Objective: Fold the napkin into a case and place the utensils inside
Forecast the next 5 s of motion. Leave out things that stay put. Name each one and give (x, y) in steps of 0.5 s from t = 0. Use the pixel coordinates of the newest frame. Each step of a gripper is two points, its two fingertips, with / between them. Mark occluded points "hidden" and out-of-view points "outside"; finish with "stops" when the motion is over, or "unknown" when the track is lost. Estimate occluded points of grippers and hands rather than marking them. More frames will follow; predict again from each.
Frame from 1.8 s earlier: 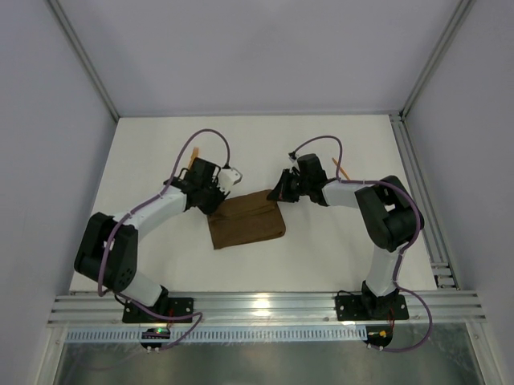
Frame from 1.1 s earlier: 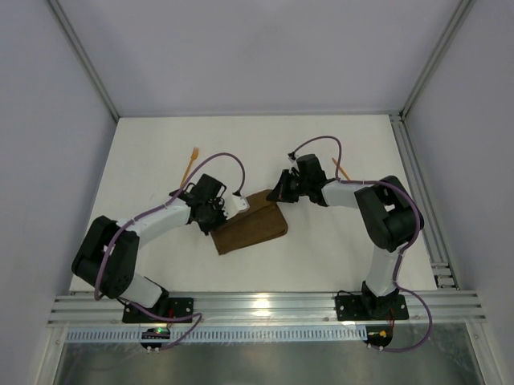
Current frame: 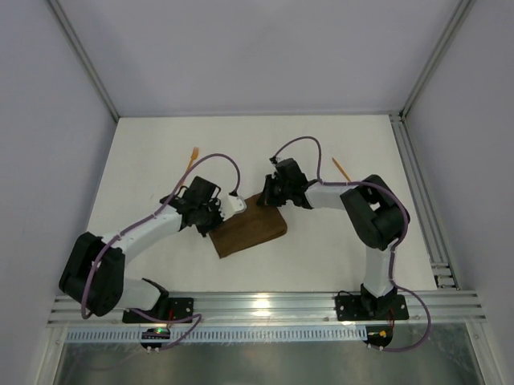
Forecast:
robot's left gripper: (215, 228)/(215, 228) (216, 235)/(216, 235) (214, 232)/(217, 240) (217, 212)/(217, 212) (217, 215)/(217, 215) (219, 226)/(219, 226) (218, 226)/(218, 226) (218, 226)/(218, 226) (217, 227)/(218, 228) stops
robot's right gripper: (258, 203)/(258, 203) (257, 203)/(257, 203) (249, 204)/(249, 204) (251, 202)/(251, 202) (251, 202)/(251, 202) (251, 202)/(251, 202) (260, 196)/(260, 196) (266, 197)/(266, 197) (239, 219)/(239, 219) (243, 219)/(243, 219) (276, 202)/(288, 198)

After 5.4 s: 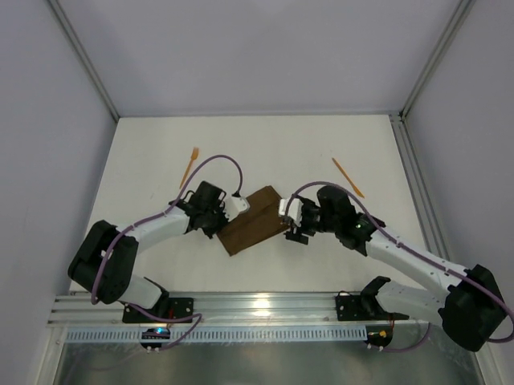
brown cloth napkin: (254, 221) (254, 221) (253, 226) (252, 231) (252, 230) (253, 224) (252, 217) (250, 211) (246, 208) stops
robot's right gripper: (284, 233)/(288, 210) (292, 235)/(284, 215) (286, 220)/(284, 216) (284, 241)/(284, 241) (283, 236)/(283, 236) (282, 230)/(283, 229) (283, 216)/(283, 216) (274, 203)/(275, 203) (256, 199)/(256, 200) (254, 192)/(259, 196) (258, 188)/(264, 195)

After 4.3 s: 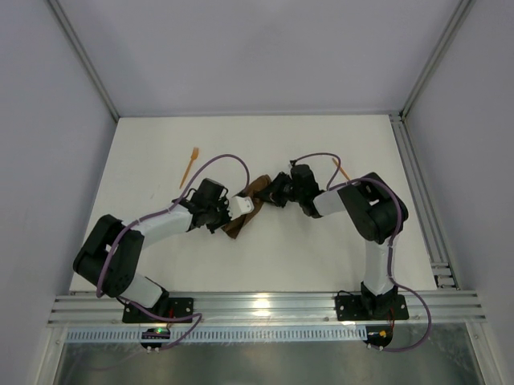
robot's left gripper: (223, 222)/(224, 224) (224, 222)/(224, 224) (220, 221)/(223, 228) (220, 213)/(227, 228) (245, 197)/(258, 218) (242, 205)/(247, 211) (242, 212)/(245, 216) (245, 217)/(247, 222) (245, 218)/(247, 223) (238, 205)/(241, 208) (239, 201)/(239, 201)
robot's right gripper: (256, 195)/(257, 196) (257, 187)/(264, 194) (258, 187)/(264, 194) (258, 186)/(264, 193) (258, 186)/(264, 193) (258, 186)/(264, 192) (270, 190)/(278, 196) (271, 164)/(276, 166) (262, 187)/(262, 187) (268, 193)/(268, 193) (268, 195)/(268, 195)

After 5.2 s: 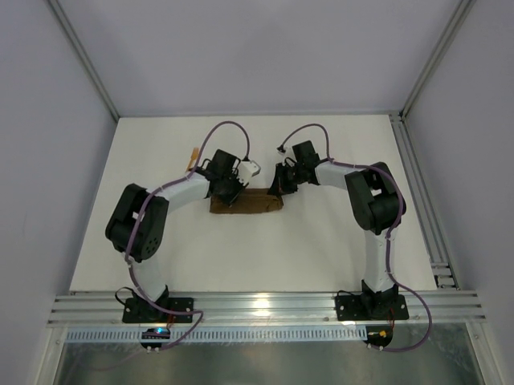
robot's left gripper: (235, 200)/(235, 200) (237, 192)/(237, 192) (237, 192)/(237, 192) (237, 192)/(237, 192) (238, 192)/(238, 193) (228, 177)/(236, 185) (220, 187)/(229, 193) (224, 193)/(224, 193) (219, 208)/(219, 208) (210, 207)/(220, 215) (218, 199)/(230, 215)
robot's right gripper: (268, 197)/(268, 197) (267, 199)/(272, 199) (280, 183)/(293, 183) (260, 197)/(272, 194) (270, 201)/(270, 201) (271, 202)/(271, 202) (271, 202)/(271, 202) stops

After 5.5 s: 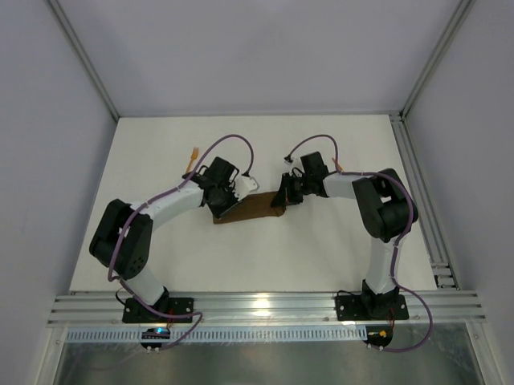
robot's left gripper: (224, 211)/(226, 214) (225, 214)/(225, 214) (225, 214)/(225, 214) (226, 213)/(226, 213) (227, 212)/(227, 212) (230, 210)/(230, 210) (218, 195)/(227, 203) (226, 191)/(231, 195) (227, 190)/(229, 192) (231, 195)/(233, 197) (226, 199)/(226, 199)
robot's right gripper: (273, 205)/(273, 205) (272, 200)/(283, 199) (267, 195)/(277, 183) (244, 210)/(247, 196) (238, 213)/(244, 200) (235, 207)/(238, 202) (237, 209)/(237, 208) (239, 213)/(239, 212) (239, 214)/(240, 213) (239, 213)/(239, 213) (241, 204)/(241, 204)

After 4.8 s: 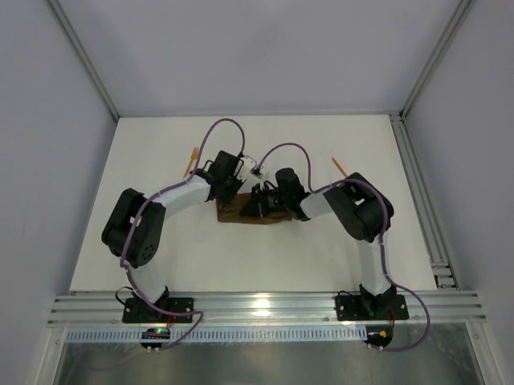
brown cloth napkin: (253, 209) (249, 201) (245, 197) stops
robot's left gripper: (229, 196)/(229, 196) (223, 200)/(223, 200) (224, 199)/(224, 199) (222, 194)/(222, 194) (214, 191)/(226, 197) (221, 192)/(229, 199) (220, 193)/(220, 193) (218, 192)/(218, 192) (219, 192)/(219, 192) (219, 192)/(220, 193) (211, 173)/(214, 175)
robot's right gripper: (241, 213)/(241, 212) (237, 195)/(237, 195) (236, 195)/(236, 195) (235, 193)/(236, 193) (236, 193)/(238, 193) (236, 193)/(238, 193) (232, 193)/(238, 192) (231, 176)/(238, 176) (222, 185)/(229, 184) (223, 186)/(223, 186) (224, 187)/(224, 187)

